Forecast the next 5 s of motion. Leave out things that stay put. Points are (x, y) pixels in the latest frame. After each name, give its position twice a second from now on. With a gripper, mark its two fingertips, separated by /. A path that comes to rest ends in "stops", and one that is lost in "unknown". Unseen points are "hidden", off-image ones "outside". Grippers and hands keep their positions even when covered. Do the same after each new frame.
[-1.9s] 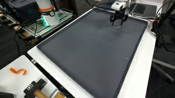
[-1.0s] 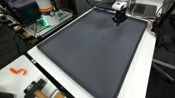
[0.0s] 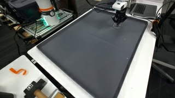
gripper: (117, 26)/(118, 26) (115, 25)/(121, 25) (113, 24)/(123, 23) (114, 21)/(124, 20) (117, 17)/(126, 16) (119, 13)/(127, 11) (117, 11)/(125, 9) (115, 10)/(123, 8) (115, 10)/(122, 7) (115, 10)/(122, 7) (115, 14)/(120, 8)

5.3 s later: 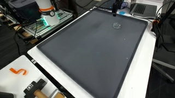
gripper: (115, 16)/(119, 9) (116, 17)/(120, 10) (120, 20)/(122, 12) (124, 18)/(126, 10) (127, 11)/(128, 4) (129, 7)/(130, 3) (127, 7)/(128, 5) (127, 6)/(128, 5) (127, 6)/(128, 4) (127, 6)/(128, 5) (123, 9)/(125, 6)

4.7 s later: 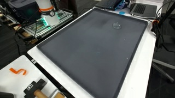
gripper: (125, 7)/(127, 5) (122, 10)/(124, 6) (118, 12)/(120, 8) (118, 12)/(120, 8) (118, 12)/(121, 8) (115, 16)/(121, 13) (115, 18)/(122, 16) (115, 22)/(122, 20) (114, 24)/(120, 22) (114, 26)/(119, 24) (116, 26)/(118, 25)

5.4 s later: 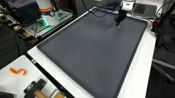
gripper: (117, 25)/(117, 25) (117, 25)/(118, 25) (117, 25)/(118, 25) (116, 26)/(120, 23) (117, 24)/(123, 21) (120, 19)/(126, 14) (121, 11)/(125, 6) (120, 4)/outside (117, 4)/outside (115, 7)/outside (113, 11)/(115, 3)

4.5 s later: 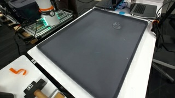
gripper: (115, 8)/outside (113, 12)/(115, 3) (112, 13)/(115, 4) (114, 12)/(116, 3) (118, 8)/outside (120, 7)/(124, 1) (121, 7)/(123, 3) (122, 6)/(122, 5) (122, 5)/(121, 5) (120, 6)/(118, 6) (119, 7)/(117, 7)

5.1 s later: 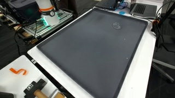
gripper: (118, 7)/(116, 7) (117, 7)/(115, 8) (120, 7)/(118, 7) (122, 8)/(122, 6) (123, 9)/(125, 6) (123, 10)/(126, 6) (123, 11)/(124, 7) (120, 18)/(118, 13) (118, 21)/(113, 16) (118, 23)/(113, 18) (119, 25)/(114, 20)

